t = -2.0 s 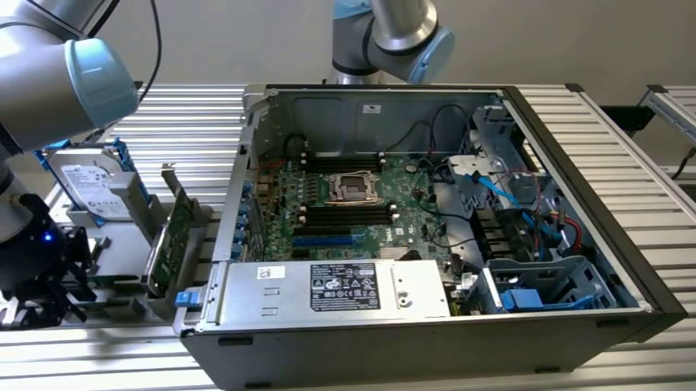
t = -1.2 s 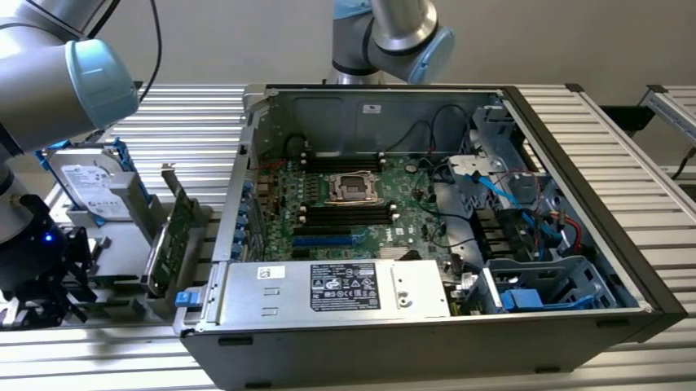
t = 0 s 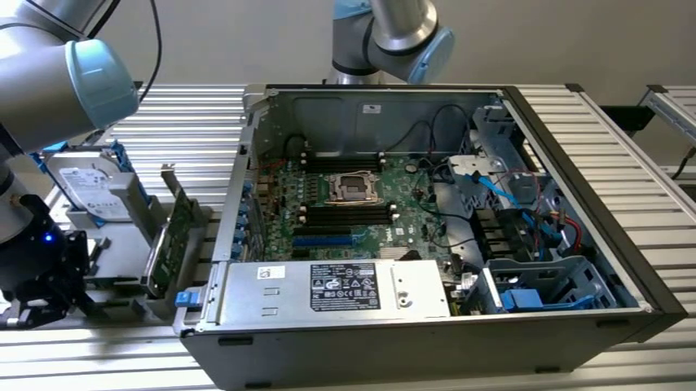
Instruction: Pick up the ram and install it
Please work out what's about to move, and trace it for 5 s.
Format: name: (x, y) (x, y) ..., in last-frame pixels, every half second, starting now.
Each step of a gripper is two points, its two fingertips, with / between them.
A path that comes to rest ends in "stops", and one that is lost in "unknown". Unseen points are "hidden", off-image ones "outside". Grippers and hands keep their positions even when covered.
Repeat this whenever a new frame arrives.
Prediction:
green RAM stick: (85, 287) (84, 287) (84, 288) (84, 288) (83, 288) (83, 288) (77, 289) (68, 290) (56, 286) (46, 279) (36, 267)
gripper: (84, 310)/(81, 316) (83, 310)/(81, 315) (83, 311)/(81, 314) (83, 311)/(81, 314) (83, 311)/(81, 314) (82, 310)/(80, 313) (77, 306)/(76, 309) (70, 299)/(68, 302) (60, 290)/(58, 293) (49, 280)/(47, 283) (38, 269)/(36, 272)

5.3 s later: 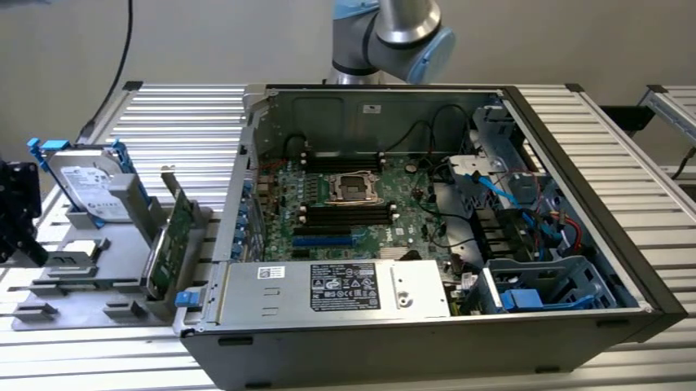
green RAM stick: (30, 260) (32, 244) (33, 229) (35, 214) (40, 199) (49, 186) (63, 175) (79, 165) (96, 155) (114, 148) (132, 142)
gripper: (35, 260)/(33, 263) (35, 245)/(33, 247) (37, 230)/(35, 232) (42, 215)/(40, 218) (48, 200)/(46, 202) (59, 186)/(57, 189) (75, 175)/(73, 178) (91, 164)/(89, 167) (108, 155)/(107, 158) (127, 149)/(125, 151) (144, 143)/(143, 145)

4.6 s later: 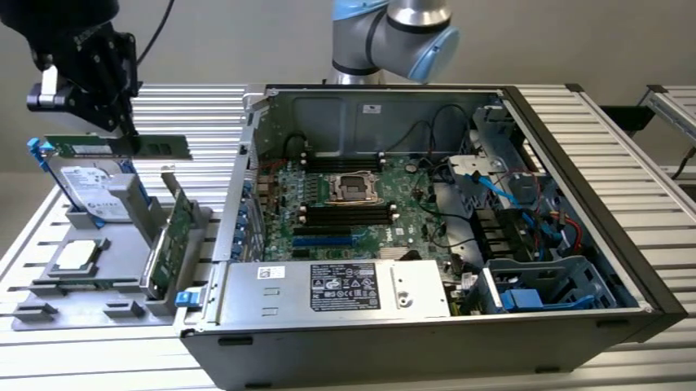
green RAM stick: (117, 147) (136, 141) (153, 134) (167, 128) (182, 122) (198, 116) (214, 112) (231, 109) (249, 105) (267, 102) (284, 100)
gripper: (130, 147)/(129, 150) (147, 142)/(146, 144) (163, 135)/(162, 137) (178, 128)/(177, 130) (192, 123)/(191, 124) (207, 118)/(206, 119) (223, 113)/(223, 115) (240, 109)/(240, 111) (257, 105)/(257, 107) (274, 102)/(274, 104) (291, 101)/(291, 102)

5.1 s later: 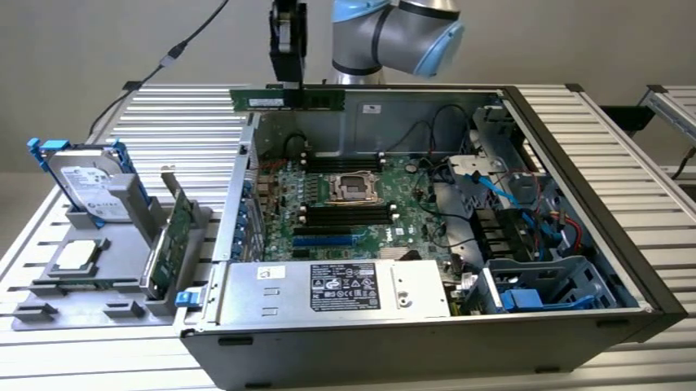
green RAM stick: (287, 100) (303, 102) (321, 108) (340, 115) (344, 121) (349, 126) (353, 131) (357, 137) stops
gripper: (295, 100)/(295, 102) (310, 102)/(310, 104) (325, 106)/(325, 107) (344, 113)/(344, 115) (348, 120)/(348, 121) (359, 126)/(359, 128) (360, 132)/(360, 133) stops

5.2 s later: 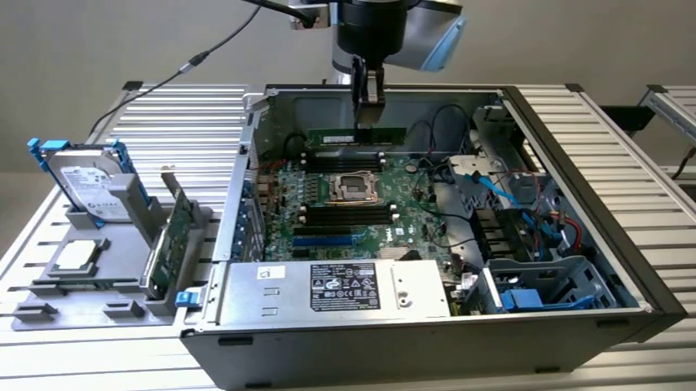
green RAM stick: (357, 137) (354, 141) (352, 146) (351, 152) (350, 160) (351, 164) (351, 169) (351, 173) (351, 178) (351, 182) (351, 186)
gripper: (361, 137)/(361, 138) (359, 139)/(359, 141) (356, 144)/(356, 146) (356, 153)/(356, 154) (356, 160)/(356, 161) (356, 165)/(356, 167) (355, 170)/(355, 171) (356, 174)/(356, 176) (356, 178)/(356, 179) (355, 182)/(356, 184) (355, 186)/(355, 188)

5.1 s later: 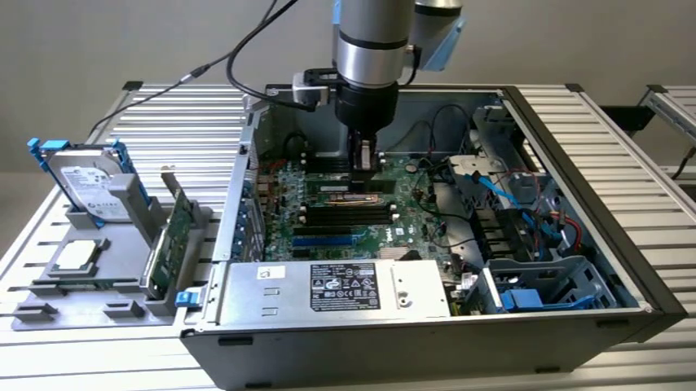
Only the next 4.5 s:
green RAM stick: (351, 187) (350, 191) (350, 197) (350, 202) stops
gripper: (355, 187)/(355, 189) (355, 191)/(355, 193) (355, 196)/(355, 198) (354, 202)/(355, 203) (354, 203)/(354, 205) stops

